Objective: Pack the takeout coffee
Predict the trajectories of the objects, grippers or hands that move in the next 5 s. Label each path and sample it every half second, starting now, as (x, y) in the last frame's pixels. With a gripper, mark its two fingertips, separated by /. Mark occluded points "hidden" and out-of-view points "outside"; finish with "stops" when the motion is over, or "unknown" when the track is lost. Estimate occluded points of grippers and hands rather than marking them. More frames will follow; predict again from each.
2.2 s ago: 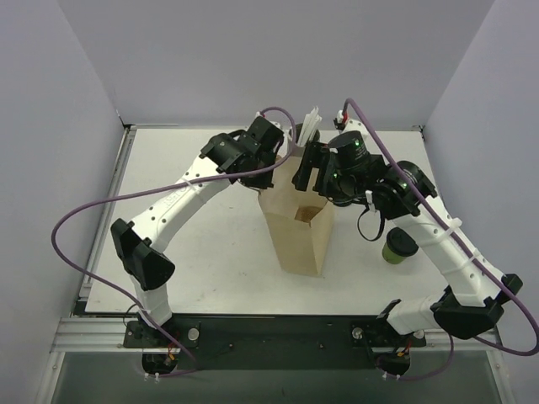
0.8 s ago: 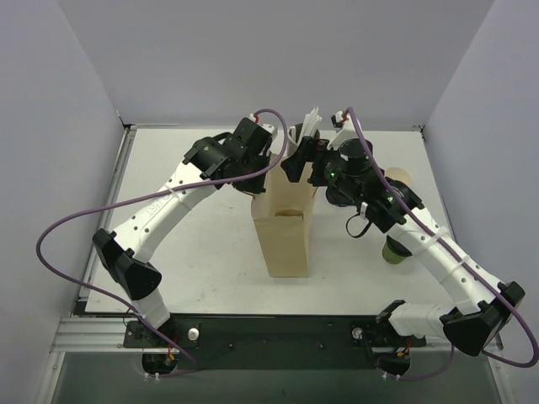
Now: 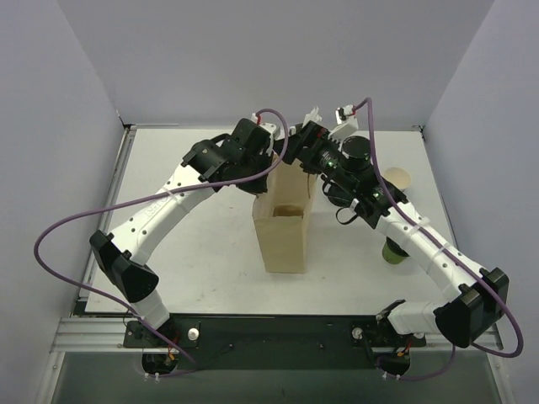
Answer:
brown paper bag: (284, 215) (288, 215) (289, 213) (274, 205) (265, 202) (259, 196) (257, 199) (265, 198) (272, 198) (277, 200) (272, 200)
brown pulp cup carrier: (286, 231) hidden hidden (270, 218) (258, 215) (251, 211) (249, 211) (258, 210) (266, 202) (269, 196) (266, 191)
robot's left gripper: (265, 189)/(265, 189) (260, 190)/(260, 190) (257, 192)/(257, 192) (246, 177)/(246, 177) (242, 174)/(242, 174) (236, 171)/(236, 171) (243, 173)/(243, 173) (250, 175)/(250, 175) (257, 175)/(257, 175) (252, 184)/(252, 184) (246, 180)/(246, 180)
robot's right gripper: (272, 142)/(292, 149) (285, 128)/(302, 141) (291, 120)/(304, 136) (292, 160)/(310, 178) (278, 189)/(298, 203) (276, 202)/(293, 215) (319, 153)/(330, 159) (297, 176)/(313, 181) (309, 194)/(309, 194) (316, 201)/(316, 201) (295, 199)/(295, 199)

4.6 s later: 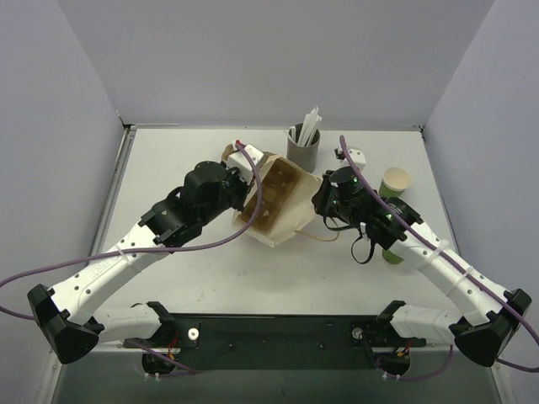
brown paper bag: (278, 200) (270, 200) (260, 190) (250, 190) (256, 206) (251, 199) (250, 205) (260, 203) stops
brown pulp cup carrier: (270, 195) (264, 189) (261, 191) (249, 200) (254, 219) (246, 208) (245, 207) (254, 206) (255, 209) stops
robot's left gripper: (252, 182)/(252, 182) (244, 182)/(244, 182) (243, 165)/(243, 165) (239, 182)/(239, 182) (240, 181)/(240, 181) (238, 176)/(238, 176) (237, 194)/(237, 194) (247, 168)/(249, 170) (248, 176)/(248, 176) (248, 178)/(248, 178) (254, 173)/(265, 187)
robot's right gripper: (313, 198)/(313, 198) (291, 204)/(291, 204) (288, 171)/(314, 172) (333, 167)/(362, 178) (386, 221)/(413, 242) (392, 228)/(416, 251) (384, 230)/(407, 253) (338, 206)/(362, 225) (302, 184)/(327, 199) (301, 195)/(302, 196) (299, 195)/(299, 195)

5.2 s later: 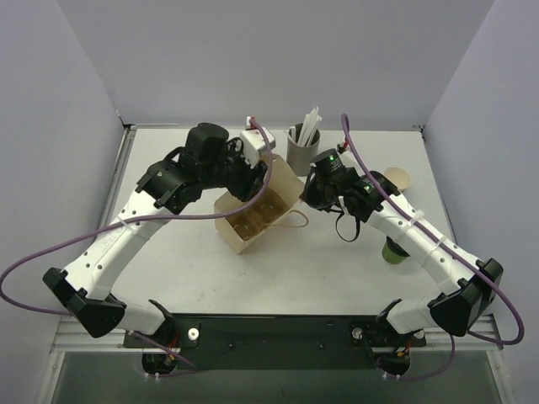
brown paper bag: (259, 204) (256, 205) (255, 205) (256, 205) (256, 203) (255, 200) (249, 210) stops
brown pulp cup carrier: (254, 213) (253, 215) (252, 216) (253, 217) (251, 210) (246, 197) hidden hidden hidden hidden hidden
robot's left gripper: (254, 174)/(265, 187) (221, 150)/(239, 164) (230, 172)/(247, 185) (238, 177)/(252, 191) (241, 173)/(241, 173) (238, 170)/(238, 170) (236, 181)/(236, 181) (231, 174)/(231, 174) (243, 191)/(243, 191) (252, 196)/(252, 196) (252, 200)/(252, 200)
robot's right gripper: (300, 196)/(300, 196) (299, 197)/(299, 197) (298, 197)/(298, 197) (299, 196)/(299, 196) (299, 196)/(299, 196) (283, 197)/(290, 200) (281, 184)/(299, 193) (332, 200)/(347, 212) (328, 222)/(343, 234) (328, 236)/(340, 248) (371, 233)/(388, 252)

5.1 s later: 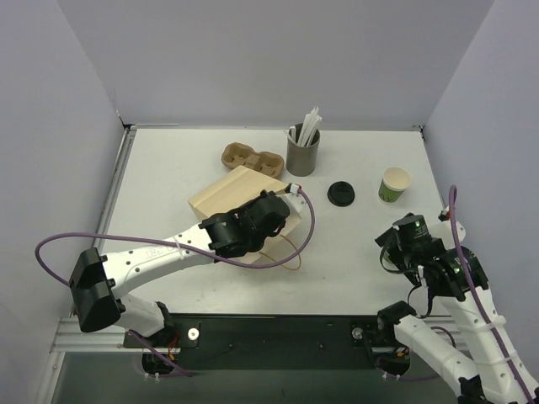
green coffee cup with black lid: (399, 246) (399, 246) (399, 246) (399, 246) (399, 246) (399, 246) (399, 246) (399, 247) (393, 245) (371, 231) (328, 214)
robot's right gripper: (381, 240)/(400, 261) (395, 237)/(414, 260) (402, 222)/(422, 245) (399, 226)/(420, 246) (394, 229)/(416, 247) (393, 231)/(415, 247) (392, 232)/(414, 248) (393, 234)/(412, 249) (390, 235)/(407, 251) (377, 216)/(393, 234) (333, 204)/(346, 222)

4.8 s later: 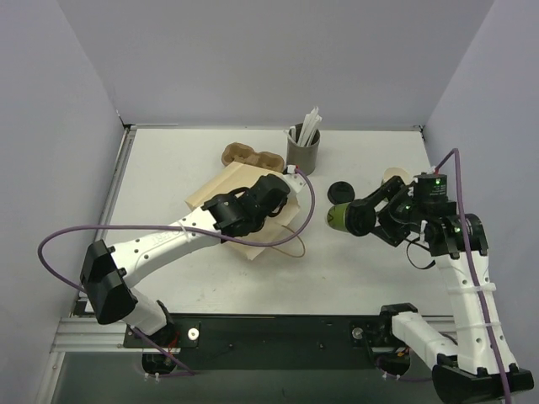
brown paper bag: (243, 208) (249, 205) (255, 205) (258, 204) (264, 204) (269, 204) stops
green coffee cup with black lid: (350, 218) (299, 209) (285, 205) hidden hidden hidden hidden hidden hidden hidden hidden
robot's left gripper: (254, 196)/(254, 196) (259, 186)/(259, 186) (256, 184)/(256, 184) (257, 180)/(257, 180) (261, 181)/(261, 181) (264, 191)/(264, 191) (268, 199)/(268, 199) (267, 196)/(267, 196) (269, 188)/(269, 188) stops
robot's right gripper: (355, 206)/(369, 225) (301, 198)/(314, 215) (276, 198)/(288, 215) (265, 198)/(276, 214) (257, 205)/(269, 220) (254, 210)/(267, 225) (254, 215)/(267, 227) (253, 219)/(267, 229) (252, 219)/(269, 226) (249, 218)/(266, 224) (251, 212)/(266, 221)

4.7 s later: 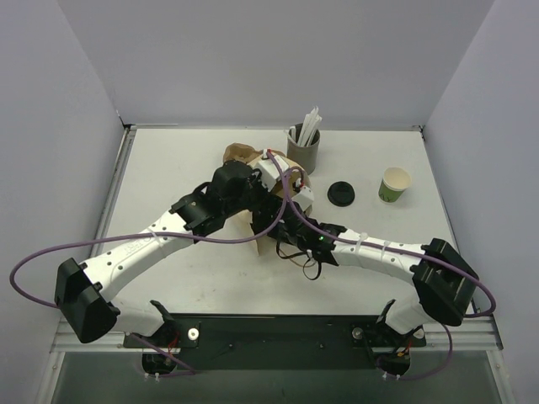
brown paper bag: (273, 204) (273, 202) (272, 200) (271, 199) (270, 197) (268, 197) (266, 194) (266, 193) (264, 193) (254, 197) (252, 196)
robot's left gripper: (270, 190)/(270, 190) (268, 195)/(268, 195) (268, 197)/(268, 197) (266, 200)/(266, 200) (264, 201)/(264, 201) (261, 206)/(261, 206) (257, 202)/(257, 202) (256, 198)/(256, 198) (249, 197)/(249, 197) (232, 200)/(235, 200) (213, 195)/(227, 197)
robot's right gripper: (249, 218)/(266, 225) (252, 210)/(266, 220) (254, 210)/(269, 221) (256, 211)/(272, 221) (255, 208)/(271, 217) (252, 207)/(267, 216) (251, 204)/(268, 212) (255, 203)/(275, 210) (252, 207)/(274, 211) (241, 215)/(263, 215) (237, 218)/(259, 217)

